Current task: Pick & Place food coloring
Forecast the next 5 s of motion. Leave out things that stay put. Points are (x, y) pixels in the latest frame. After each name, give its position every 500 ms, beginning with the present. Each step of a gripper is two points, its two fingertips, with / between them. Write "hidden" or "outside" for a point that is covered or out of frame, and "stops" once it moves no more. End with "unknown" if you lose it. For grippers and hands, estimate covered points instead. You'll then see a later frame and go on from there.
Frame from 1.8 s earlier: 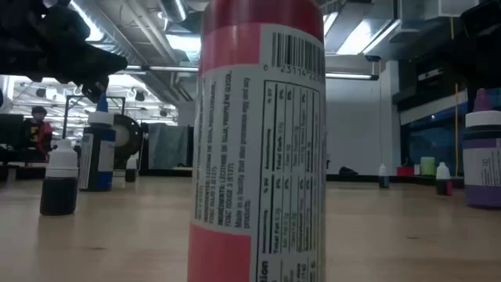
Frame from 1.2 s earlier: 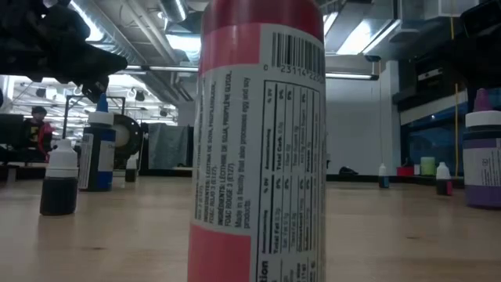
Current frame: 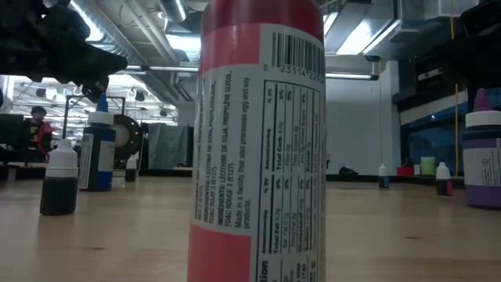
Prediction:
left gripper: (127, 63)/(97, 101) (127, 63)/(97, 101) (127, 63)/(97, 101) (131, 64)/(96, 101) (134, 66)/(96, 100) (137, 72)/(97, 93) (138, 76)/(97, 89) (138, 76)/(95, 89) outside outside (130, 60)/(135, 55)
right gripper: (433, 53)/(445, 88) (433, 53)/(445, 88) (433, 53)/(445, 88) (433, 53)/(445, 88) (430, 53)/(442, 87) (416, 51)/(426, 86) (405, 50)/(415, 85) (399, 49)/(410, 81) (381, 29)/(403, 56) (364, 10)/(397, 30) (355, 6)/(393, 21)

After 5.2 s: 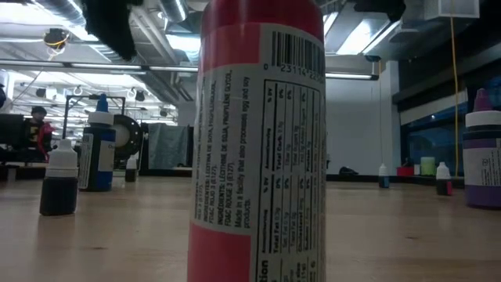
small dark food coloring bottle with white cap: (131, 169) (131, 169) (131, 169) (131, 169) (139, 157) (158, 127) (186, 68) hidden hidden hidden hidden
left gripper: (130, 60)/(135, 55) (131, 107)/(135, 102) (132, 154)/(136, 149) (128, 166)/(136, 165) (136, 159)/(143, 158) (156, 128)/(162, 128) (184, 69)/(190, 68) outside outside outside (254, 129)/(260, 130)
right gripper: (354, 9)/(393, 22) (352, 11)/(392, 24) (351, 13)/(391, 25) (349, 14)/(390, 25) (348, 16)/(389, 26) (347, 19)/(388, 28) (347, 20)/(387, 28) (347, 20)/(387, 28) (348, 22)/(388, 29) (350, 24)/(389, 30) (352, 27)/(389, 31)

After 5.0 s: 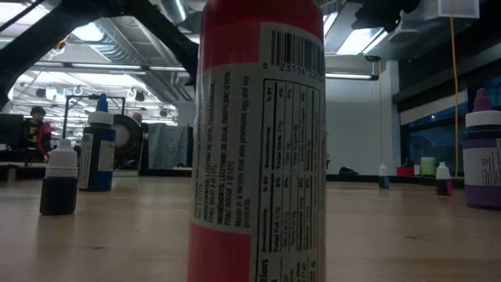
left gripper: (254, 129)/(260, 130) (254, 135)/(262, 135) (254, 131)/(264, 131) (232, 92)/(241, 91) (197, 58)/(203, 56) (186, 96)/(191, 90) (196, 155)/(205, 151) (201, 145)/(209, 142) (204, 122)/(211, 120) (206, 99)/(213, 98) (217, 81)/(223, 81)

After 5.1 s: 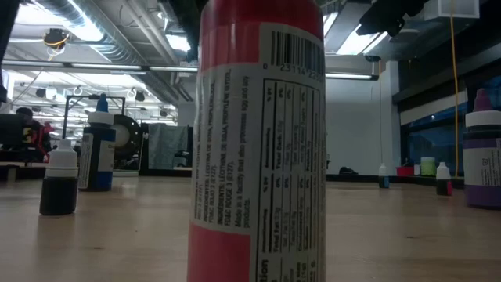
left gripper: (219, 78)/(225, 78) (233, 108)/(239, 108) (242, 127)/(249, 127) (248, 135)/(255, 135) (250, 135)/(259, 135) (238, 97)/(247, 97) (219, 51)/(229, 51) (214, 72)/(224, 71) (210, 93)/(219, 92) (206, 115)/(215, 114) (204, 144)/(214, 141)

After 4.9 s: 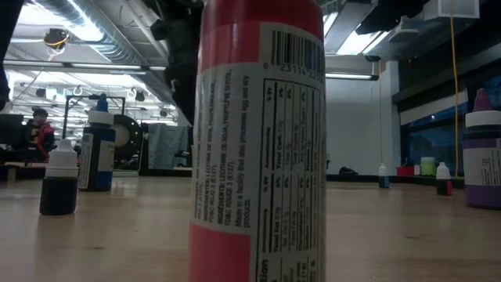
left gripper: (204, 139)/(214, 136) (202, 166)/(213, 163) (201, 172)/(211, 170) (200, 174)/(207, 172) (200, 174)/(207, 172) (211, 106)/(218, 104) (198, 88)/(206, 87) (213, 98)/(220, 97) (232, 109)/(239, 109) (246, 121)/(252, 121) (255, 131)/(261, 131)

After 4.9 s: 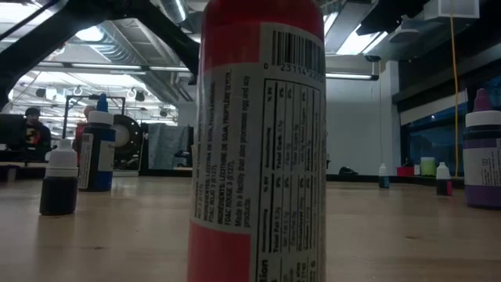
left gripper: (254, 130)/(261, 130) (256, 137)/(263, 137) (256, 139)/(265, 139) (244, 119)/(255, 119) (196, 65)/(206, 62) outside outside outside outside outside outside

